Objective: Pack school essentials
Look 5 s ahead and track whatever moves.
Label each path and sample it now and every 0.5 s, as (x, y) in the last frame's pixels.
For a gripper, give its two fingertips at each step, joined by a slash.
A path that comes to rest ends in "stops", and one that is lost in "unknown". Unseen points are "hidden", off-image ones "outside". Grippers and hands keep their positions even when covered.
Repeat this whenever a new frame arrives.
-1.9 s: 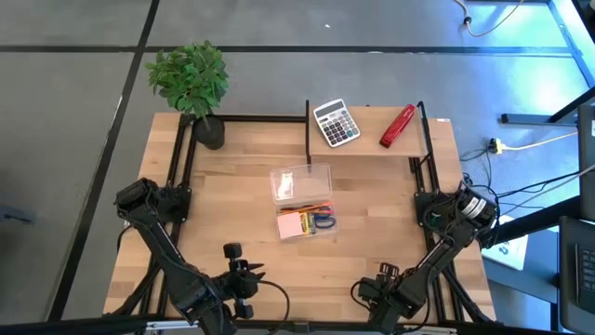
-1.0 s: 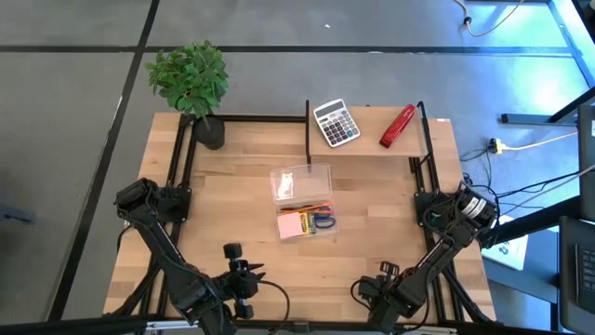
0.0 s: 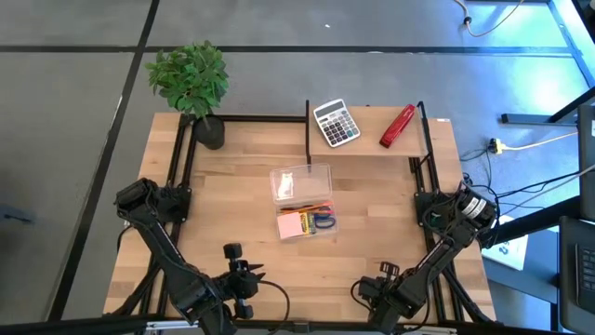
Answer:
robot's right gripper: (374, 298)/(375, 291) (372, 300)/(373, 293) (364, 302)/(365, 296) (351, 302)/(352, 295) (339, 288)/(339, 280) (323, 250)/(323, 243) (324, 226)/(323, 220) (325, 227)/(324, 221) (325, 226)/(325, 220) (328, 231)/(328, 220) (329, 229)/(329, 229)

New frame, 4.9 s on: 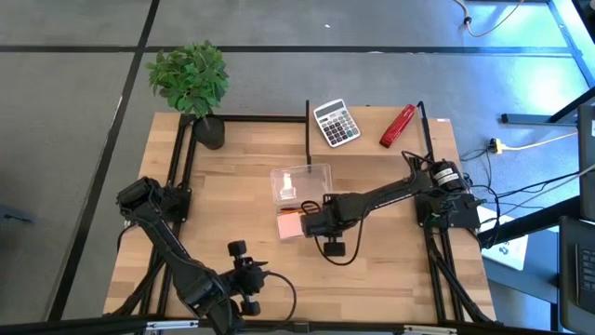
robot's left gripper: (267, 263)/(269, 270) (267, 264)/(268, 270) (261, 230)/(261, 230) (251, 223)/(251, 223) (235, 221)/(235, 221) (231, 213)/(231, 213) (225, 210)/(225, 210) (221, 208)/(221, 208) (225, 210)/(225, 210) (225, 210)/(225, 210) (229, 199)/(229, 199)
robot's right gripper: (329, 229)/(329, 227) (332, 232)/(332, 232) (348, 213)/(348, 213) (370, 223)/(370, 223) (397, 233)/(397, 233) (404, 226)/(404, 226) (413, 219)/(413, 219) (411, 218)/(411, 218) (406, 221)/(406, 221) (391, 230)/(391, 229) (388, 234)/(388, 234)

